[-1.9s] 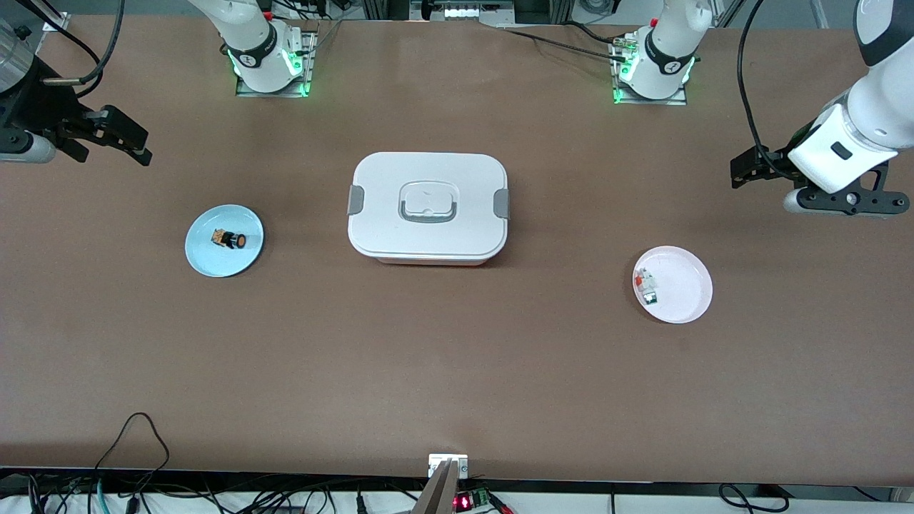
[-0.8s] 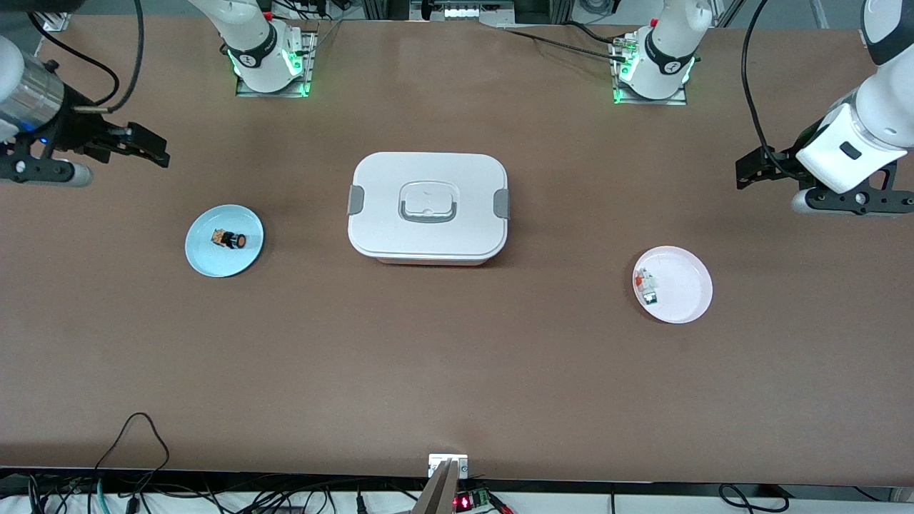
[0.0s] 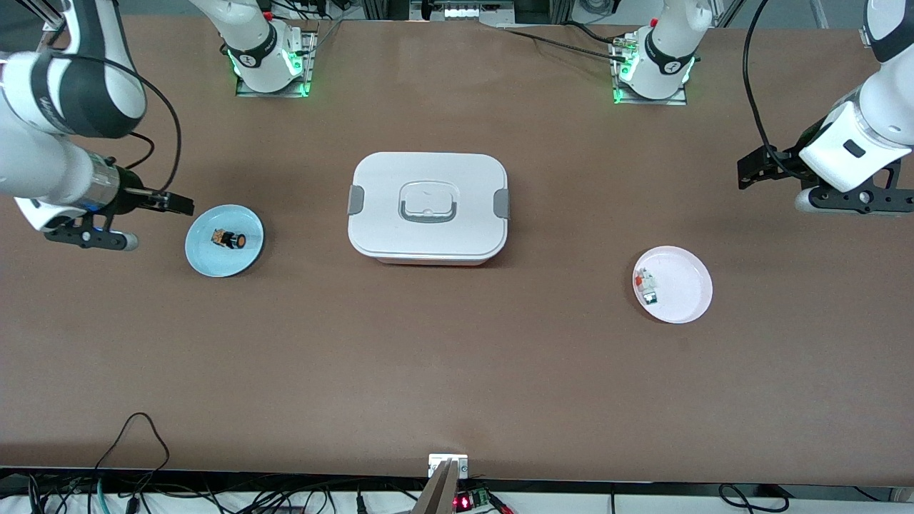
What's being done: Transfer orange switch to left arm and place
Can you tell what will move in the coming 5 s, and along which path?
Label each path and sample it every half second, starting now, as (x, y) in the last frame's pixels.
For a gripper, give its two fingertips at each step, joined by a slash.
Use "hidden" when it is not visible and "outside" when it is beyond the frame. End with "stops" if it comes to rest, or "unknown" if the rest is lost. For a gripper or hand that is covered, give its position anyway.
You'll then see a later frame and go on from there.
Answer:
orange and black switch: (228, 238) (228, 238) (228, 238) (228, 238) (228, 238) (229, 239) (235, 242) (263, 236) (319, 212) (395, 173) (470, 139)
robot's left gripper: (742, 184)/(799, 186) (741, 183)/(798, 186) (738, 182)/(795, 185) (736, 178)/(794, 182) (735, 177)/(793, 181) (733, 177)/(791, 181) (732, 174)/(790, 179) (731, 174)/(789, 178) (728, 166)/(785, 170) (687, 148)/(731, 163) (674, 140)/(684, 160)
robot's right gripper: (145, 204)/(190, 210) (175, 223)/(214, 227) (194, 232)/(230, 235) (204, 237)/(239, 240) (211, 238)/(242, 241) (215, 244)/(241, 244) (214, 255)/(242, 248) (238, 253)/(266, 236) (303, 230)/(326, 202) (398, 184)/(415, 146) (470, 160)/(488, 118)

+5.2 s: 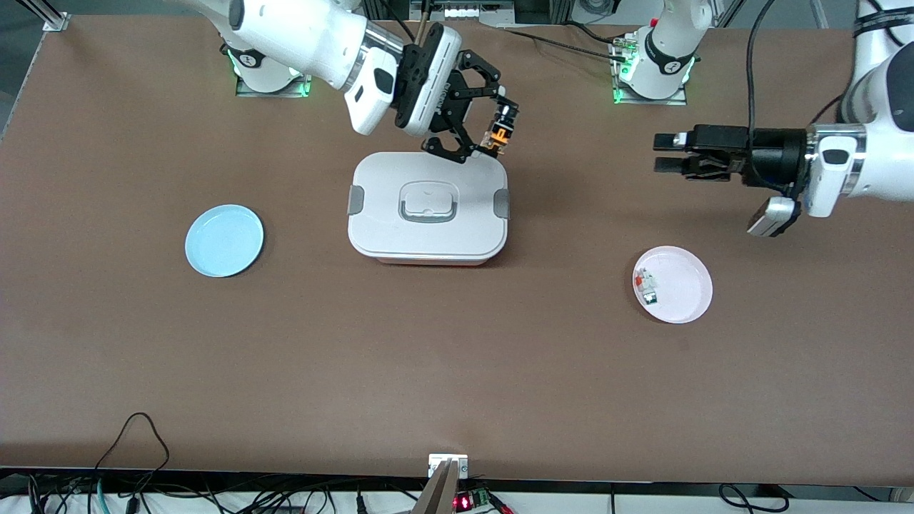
orange and black switch: (501, 127) (541, 101) (545, 100) (549, 99) (551, 98) (552, 98) (553, 97) (592, 152) (631, 207) (663, 250) hidden
robot's left gripper: (653, 143)/(653, 164) (601, 158)/(588, 168) (573, 135)/(564, 136) (551, 117)/(547, 119) (541, 108)/(539, 112) (540, 107)/(538, 110) (540, 106)/(539, 109) (572, 133)/(575, 139) (610, 197)/(618, 207) (659, 254)/(669, 268) (685, 282)/(692, 298)
robot's right gripper: (496, 153)/(514, 110) (535, 127)/(554, 83) (544, 124)/(563, 82) (545, 124)/(564, 82) (545, 124)/(565, 82) (546, 123)/(566, 81) (537, 129)/(564, 72) (509, 153)/(538, 96) (422, 207)/(450, 160) (337, 223)/(370, 186) (265, 208)/(310, 186)

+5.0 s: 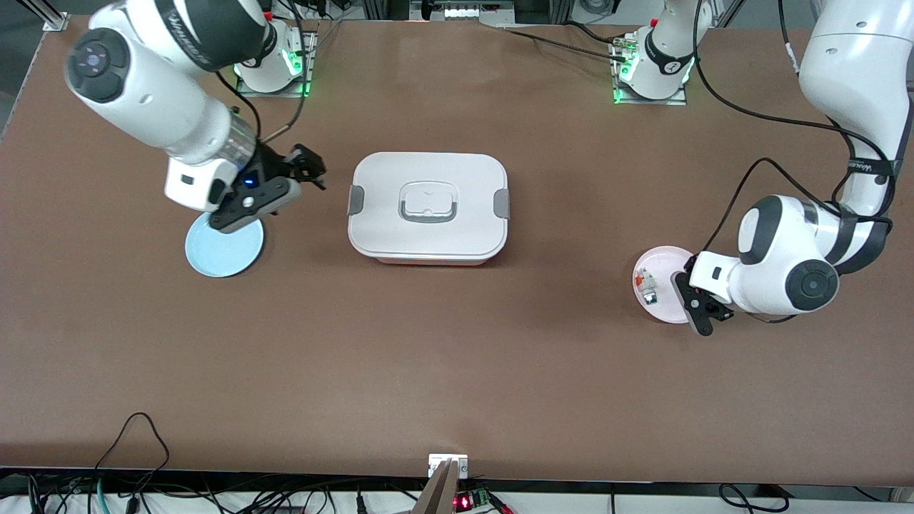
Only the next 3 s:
robot's left gripper: (684, 279)/(692, 295) (677, 291)/(681, 307) (676, 282)/(683, 310) (704, 253)/(720, 293) (733, 212)/(773, 241) (756, 205)/(814, 215) (761, 198)/(818, 202)
robot's right gripper: (275, 210)/(319, 187) (150, 186)/(202, 178) (117, 177)/(170, 179) (101, 174)/(158, 177) stops

